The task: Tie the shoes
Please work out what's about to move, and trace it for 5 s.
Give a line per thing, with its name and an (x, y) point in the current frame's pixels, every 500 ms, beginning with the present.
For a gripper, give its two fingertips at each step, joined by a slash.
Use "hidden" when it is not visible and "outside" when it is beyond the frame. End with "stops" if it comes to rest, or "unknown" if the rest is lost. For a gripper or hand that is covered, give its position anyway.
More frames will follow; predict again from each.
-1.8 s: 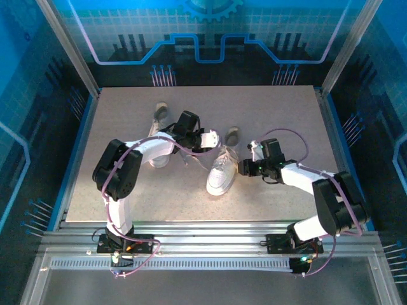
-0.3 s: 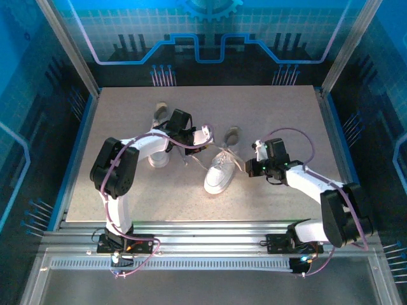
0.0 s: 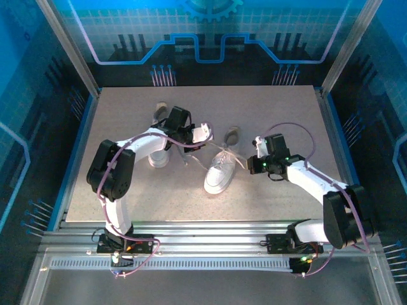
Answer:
robot's left gripper: (205, 142)/(205, 142) (206, 140)/(206, 140) (205, 142)/(205, 142) (205, 142)/(205, 142) (204, 141)/(205, 142) (204, 139)/(204, 139) (200, 137)/(200, 137) (193, 132)/(196, 136) (203, 162)/(206, 167) (209, 165)/(212, 169) (204, 143)/(208, 152)
robot's right gripper: (249, 164)/(249, 164) (242, 145)/(250, 144) (234, 161)/(240, 157) (229, 161)/(236, 157) (239, 163)/(239, 163) (245, 168)/(245, 168) (241, 171)/(241, 171) (239, 158)/(250, 155) (228, 159)/(236, 153) (234, 153)/(236, 151) (237, 154)/(242, 150)

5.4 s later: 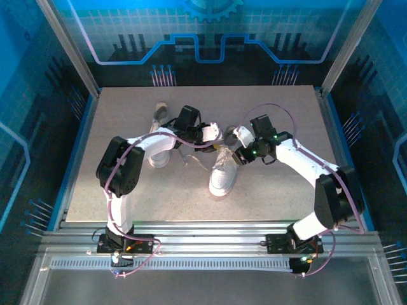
robot's left gripper: (216, 135)/(217, 146) (221, 148)/(220, 153) (218, 147)/(218, 147) (215, 146)/(214, 154) (215, 156)/(214, 164) (220, 160)/(220, 166) (218, 161)/(218, 162) (213, 150)/(213, 150) (211, 147)/(211, 147) (212, 148)/(212, 148) (206, 145)/(208, 152)
robot's right gripper: (235, 157)/(242, 151) (237, 156)/(238, 155) (239, 153)/(239, 153) (238, 155)/(239, 155) (232, 160)/(238, 156) (235, 160)/(244, 155) (239, 161)/(239, 161) (238, 160)/(240, 159) (239, 157)/(244, 155) (234, 163)/(242, 161) (238, 162)/(248, 159)

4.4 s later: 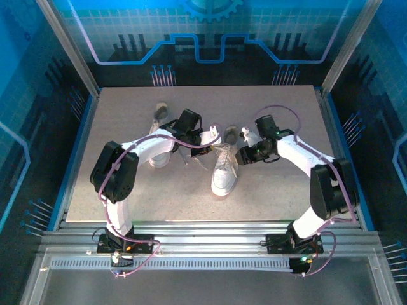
robot's left gripper: (212, 148)/(212, 148) (209, 144)/(211, 151) (202, 147)/(205, 151) (210, 153)/(213, 160) (223, 138)/(223, 148) (224, 147)/(224, 147) (220, 145)/(220, 145) (216, 151)/(216, 151) (216, 154)/(216, 154) (209, 146)/(210, 153) (176, 121)/(184, 129)
robot's right gripper: (237, 160)/(244, 158) (237, 165)/(245, 163) (242, 153)/(252, 151) (235, 152)/(245, 150) (236, 164)/(246, 161) (239, 165)/(239, 165) (244, 157)/(244, 157) (248, 148)/(248, 148) (246, 148)/(246, 148) (244, 147)/(253, 142) (232, 143)/(242, 139)

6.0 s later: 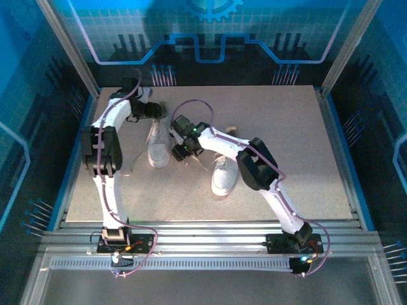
white sneaker with laces: (160, 136) (164, 155) (168, 175) (168, 175) (182, 168) stops
robot's left gripper: (149, 115)/(159, 114) (159, 133)/(161, 133) (154, 154)/(164, 151) (151, 171)/(154, 169) (169, 170)/(173, 168) (138, 163)/(147, 158) (136, 169)/(145, 161) (138, 165)/(138, 165) (163, 135)/(163, 135) (215, 170)/(215, 170) (212, 161)/(220, 166)
robot's right gripper: (179, 156)/(188, 150) (198, 169)/(199, 169) (209, 178)/(209, 178) (190, 172)/(190, 172) (191, 160)/(191, 160) (198, 174)/(198, 174) (193, 177)/(193, 177) (198, 160)/(198, 160) (214, 150)/(214, 150) (228, 145)/(228, 145) (228, 146)/(228, 146)

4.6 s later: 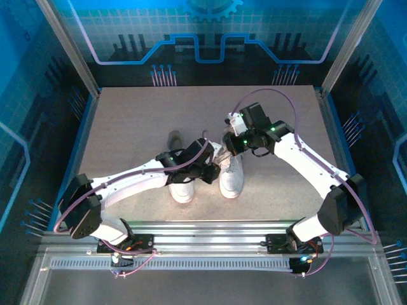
robot's left gripper: (215, 170)/(217, 171) (202, 156)/(211, 161) (141, 161)/(155, 157) (136, 168)/(150, 162) (141, 171)/(154, 165) (143, 173)/(155, 166) (144, 173)/(155, 167) (146, 186)/(153, 180) (151, 196)/(160, 191) (152, 166)/(161, 165) (145, 161)/(154, 160)
robot's right gripper: (228, 145)/(228, 145) (226, 147)/(226, 147) (181, 176)/(181, 176) (165, 171)/(171, 167) (176, 158)/(180, 153) (177, 159)/(180, 156) (181, 155)/(181, 155) (202, 167)/(202, 167) (197, 165)/(197, 165) (196, 144)/(196, 144) (217, 141)/(217, 141)

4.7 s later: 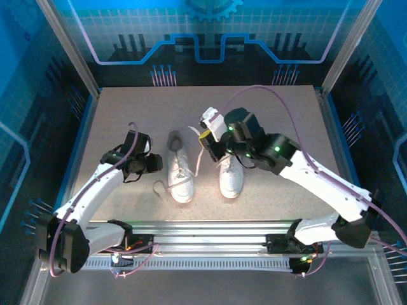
robot's left gripper: (150, 165)/(159, 164) (141, 167)/(150, 164) (140, 178)/(149, 174) (151, 159)/(160, 161) (158, 185)/(159, 194) (158, 186)/(156, 196) (158, 196)/(158, 196) (163, 174)/(163, 174) (165, 168)/(165, 168) (164, 169)/(164, 169) (166, 172)/(166, 172)
robot's right gripper: (202, 138)/(202, 138) (217, 157)/(217, 157) (211, 178)/(211, 178) (207, 182)/(213, 176) (206, 182)/(211, 175) (208, 181)/(214, 175) (208, 175)/(214, 170) (186, 165)/(191, 160) (181, 170)/(186, 164) (183, 168)/(183, 168) (184, 167)/(184, 167)

